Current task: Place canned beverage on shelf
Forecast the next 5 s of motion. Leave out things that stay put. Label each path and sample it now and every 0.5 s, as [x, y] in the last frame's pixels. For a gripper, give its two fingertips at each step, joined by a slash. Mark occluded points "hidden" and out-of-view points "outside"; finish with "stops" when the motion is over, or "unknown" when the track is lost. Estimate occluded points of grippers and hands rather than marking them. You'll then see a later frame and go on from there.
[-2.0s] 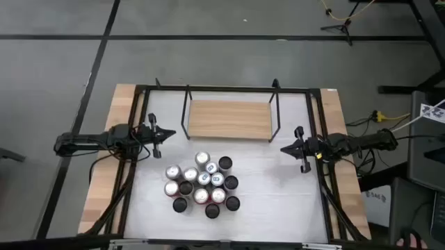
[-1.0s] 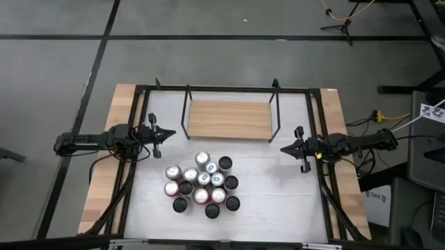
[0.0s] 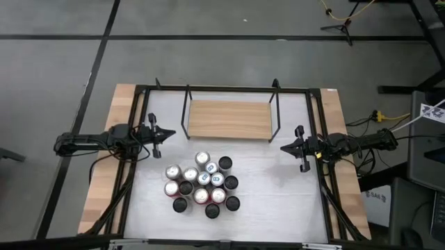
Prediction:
robot's left gripper: [176, 132]/[176, 132] [175, 125]/[176, 131] [173, 121]/[176, 130] [169, 117]/[169, 126] [174, 116]/[174, 125] [187, 130]/[188, 139] [171, 147]/[174, 156] [168, 159]/[172, 169] [170, 162]/[173, 172] [170, 162]/[174, 173] [171, 160]/[176, 176]

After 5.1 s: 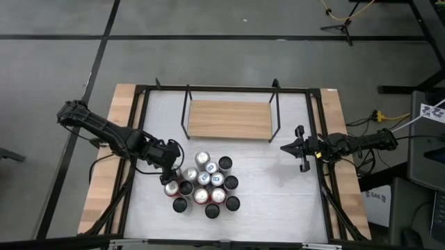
silver soda can: [175, 174] [175, 174] [175, 174] [175, 174] [175, 174] [175, 174] [176, 173] [178, 169] [185, 155] [197, 130] [218, 103]
robot's left gripper: [172, 161]/[178, 176] [173, 161]/[178, 177] [172, 160]/[178, 175] [172, 163]/[177, 180] [173, 162]/[178, 178] [170, 161]/[175, 176] [172, 163]/[176, 176] [173, 157]/[179, 169] [178, 144]/[186, 155] [189, 120]/[198, 128] [207, 95]/[216, 100]

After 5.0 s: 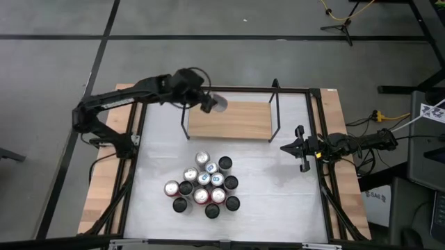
silver soda can: [218, 103] [216, 106] [211, 106] [206, 107] stops
robot's left gripper: [207, 95]/[216, 100] [208, 101]/[218, 106] [198, 104]/[208, 110] [197, 104]/[208, 110] [197, 104]/[209, 110] [197, 104]/[209, 110] [197, 104]/[209, 110] [198, 104]/[209, 110] [202, 98]/[214, 104] [211, 88]/[216, 101] [207, 96]/[203, 111]

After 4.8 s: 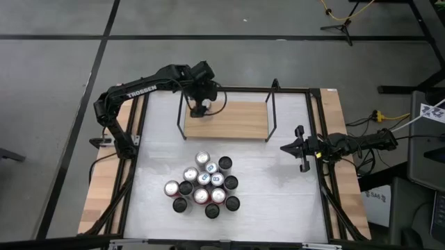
silver soda can: [206, 108] [205, 108] [205, 108] [206, 108] [206, 108] [207, 106] [209, 103] [211, 100] [214, 99] stops
robot's left gripper: [209, 95]/[207, 110] [203, 95]/[201, 109] [206, 99]/[203, 112] [207, 101]/[207, 114] [206, 101]/[207, 114] [205, 101]/[207, 112] [209, 96]/[213, 108] [210, 91]/[214, 102] [213, 91]/[217, 102] [213, 90]/[219, 99] [211, 87]/[217, 97]

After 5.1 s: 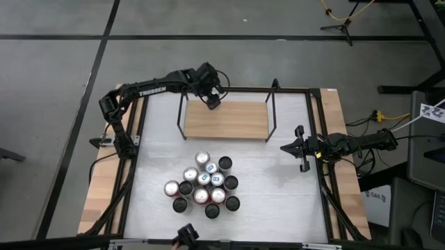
robot's left gripper: [211, 88]/[218, 98] [212, 89]/[219, 99] [212, 89]/[219, 100] [211, 86]/[219, 99] [212, 84]/[220, 96] [217, 78]/[224, 93] [193, 88]/[198, 106] [174, 113]/[176, 129] [178, 121]/[179, 137] stops
robot's right gripper: [280, 149]/[280, 149] [280, 149]/[280, 149] [280, 149]/[280, 149] [280, 149]/[280, 149] [280, 149]/[280, 149] [281, 148]/[281, 147] [288, 148]/[286, 139] [281, 146]/[280, 135] [247, 152]/[247, 141] [225, 157]/[224, 146] [224, 158]/[222, 149]

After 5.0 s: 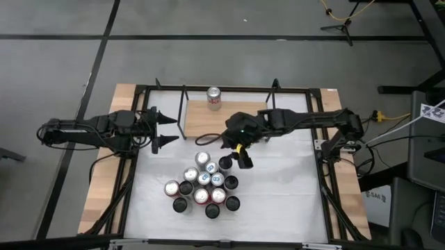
robot's right gripper: [224, 158]/[222, 149] [223, 156]/[221, 147] [221, 154]/[218, 143] [219, 152]/[217, 140] [220, 156]/[217, 136] [227, 164]/[222, 145] [229, 171]/[222, 153] [229, 172]/[223, 155] [228, 171]/[223, 155] [227, 169]/[224, 159] [227, 165]/[227, 154]

